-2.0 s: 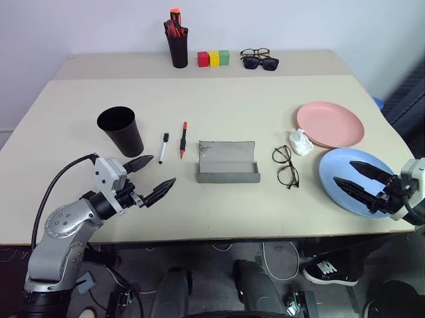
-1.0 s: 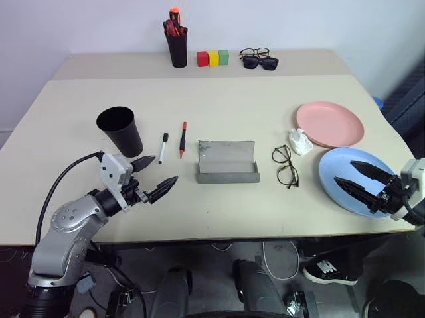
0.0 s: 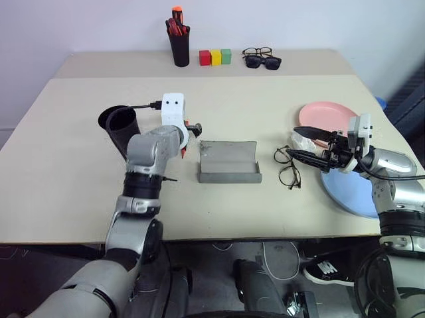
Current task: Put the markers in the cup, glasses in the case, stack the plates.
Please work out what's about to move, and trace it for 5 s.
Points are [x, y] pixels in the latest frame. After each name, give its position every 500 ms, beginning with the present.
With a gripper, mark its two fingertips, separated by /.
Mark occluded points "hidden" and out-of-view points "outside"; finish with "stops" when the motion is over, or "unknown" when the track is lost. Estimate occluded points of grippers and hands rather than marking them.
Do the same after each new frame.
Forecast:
red and black marker: [183, 140] [183, 140] [188, 139] [180, 107] [102, 61] hidden hidden hidden [128, 132] hidden hidden
left gripper: [171, 133]/[199, 133] [171, 139]/[197, 134] [184, 139]/[192, 137] [176, 104]/[181, 103] [100, 60]/[105, 59] [88, 64]/[99, 64] [98, 79]/[118, 80] [113, 89]/[139, 90] [140, 129]/[162, 129] [154, 145]/[171, 144] [159, 142]/[170, 142]
right gripper: [294, 129]/[286, 150] [293, 133]/[284, 153] [293, 133]/[285, 154] [292, 132]/[284, 153] [286, 131]/[277, 151] [285, 130]/[276, 150] [286, 131]/[277, 151] [287, 131]/[278, 151] [290, 133]/[280, 152] [293, 135]/[283, 154] [295, 135]/[285, 154]

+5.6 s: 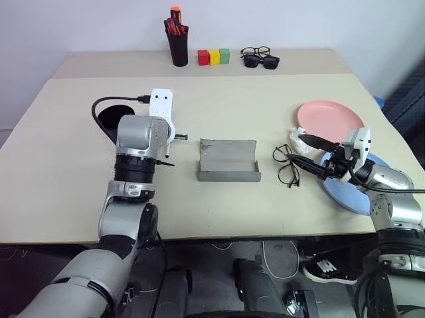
white marker with black cap: [169, 142] [116, 78] hidden hidden hidden hidden hidden hidden hidden hidden hidden
grey glasses case: [228, 162] [228, 162] [228, 162] [228, 162] [228, 162] [228, 162] [230, 163] [233, 160] [240, 174] [238, 174] [236, 174]
left gripper: [166, 138]/[170, 138] [113, 66]/[119, 66] [93, 64]/[104, 64] [103, 89]/[122, 89] [169, 101]/[199, 107] [222, 158]/[228, 184] [226, 165]/[229, 186] [230, 174]/[232, 179] [237, 188]/[239, 193] [237, 175]/[239, 193] [236, 162]/[239, 192]
right gripper: [297, 136]/[287, 155] [286, 130]/[277, 150] [279, 126]/[270, 147] [277, 125]/[270, 147] [284, 134]/[276, 155] [327, 164]/[314, 184] [337, 173]/[320, 191] [338, 172]/[321, 190] [335, 167]/[319, 185] [326, 164]/[311, 181] [316, 160]/[304, 176]

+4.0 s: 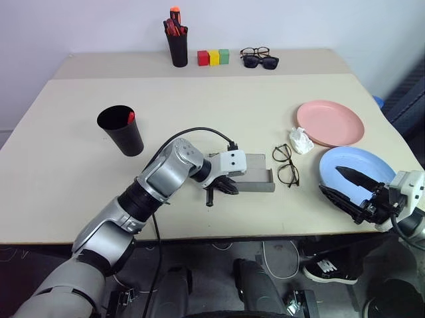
tortoiseshell eyeglasses: [286, 166] [286, 166] [286, 166] [286, 166] [285, 165] [283, 164] [278, 161] [279, 145] [259, 134] [236, 144] [226, 162]
left gripper: [237, 188]/[239, 193] [237, 175]/[239, 193] [236, 162]/[239, 192] [224, 156]/[224, 194] [207, 171]/[204, 212] [203, 174]/[201, 215] [203, 176]/[203, 217] [202, 175]/[205, 215] [203, 173]/[207, 212] [203, 174]/[208, 212] [202, 176]/[208, 214]
right gripper: [335, 167]/[319, 185] [326, 164]/[311, 181] [316, 160]/[304, 176] [304, 157]/[295, 171] [292, 158]/[284, 171] [286, 159]/[278, 171] [279, 158]/[275, 166] [278, 146]/[278, 149] [260, 135]/[260, 138] [238, 146]/[237, 149] [227, 164]/[226, 167]

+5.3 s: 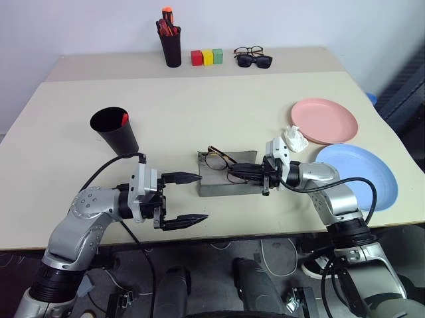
grey glasses case: [235, 174] [235, 174] [235, 174] [235, 174] [235, 174] [235, 174] [236, 174] [239, 176] [239, 181] [238, 184] [237, 187]
tortoiseshell eyeglasses: [228, 166] [232, 178] [236, 178] [236, 178] [236, 178] [236, 178] [238, 179] [240, 180] hidden hidden hidden
left gripper: [203, 178]/[209, 216] [202, 178]/[209, 216] [192, 145]/[205, 176] [201, 115]/[205, 122] [218, 128]/[219, 131] [222, 171]/[221, 173] [226, 179]/[225, 182] [232, 155]/[232, 157] [238, 157]/[237, 166] [245, 156]/[243, 176] [251, 156]/[249, 186]
right gripper: [229, 168]/[228, 171] [236, 166]/[234, 184] [279, 158]/[268, 186] [324, 199]/[308, 226] [340, 199]/[319, 227] [340, 191]/[316, 218] [336, 185]/[313, 210] [333, 184]/[311, 207] [334, 186]/[311, 207] [334, 186]/[312, 204] [335, 186]/[314, 201]

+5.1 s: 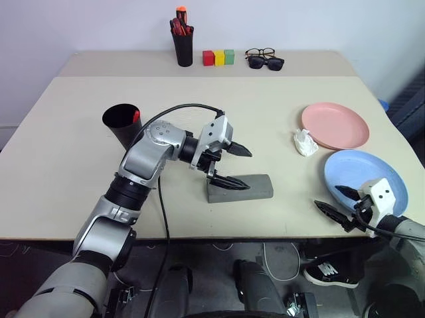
blue plate: [366, 184] [359, 165] [351, 147] [342, 123] [325, 101] [321, 107] stops
crumpled white tissue: [301, 142] [301, 142] [301, 142] [301, 142] [301, 142] [301, 142] [301, 142] [298, 140] [296, 138] [328, 93] [323, 95]
left gripper: [252, 156]/[250, 188] [250, 152]/[250, 184] [247, 150]/[249, 181] [242, 148]/[246, 179] [225, 145]/[236, 174] [209, 148]/[224, 174] [212, 147]/[227, 174] [209, 151]/[222, 177] [207, 152]/[219, 179] [211, 150]/[224, 176] [195, 150]/[212, 175]
right gripper: [335, 186]/[314, 201] [329, 176]/[318, 184] [329, 159]/[320, 165] [325, 137]/[319, 141] [304, 115]/[300, 119] [318, 83]/[303, 97] [309, 131]/[298, 140] [302, 135]/[288, 144] [294, 140]/[288, 143] [325, 97]/[319, 100] [343, 81]/[330, 83]

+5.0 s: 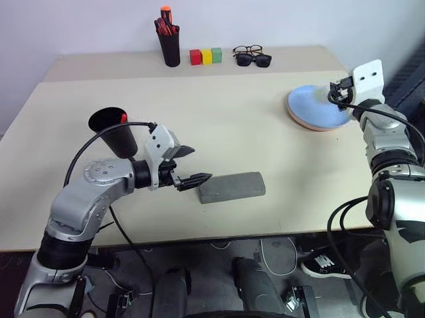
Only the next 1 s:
crumpled white tissue: [323, 95] [309, 111] [307, 115]
left gripper: [195, 150]/[212, 175] [189, 151]/[208, 174] [176, 159]/[194, 180]
right gripper: [343, 81]/[330, 83] [341, 95]/[320, 106] [373, 157]/[355, 172]

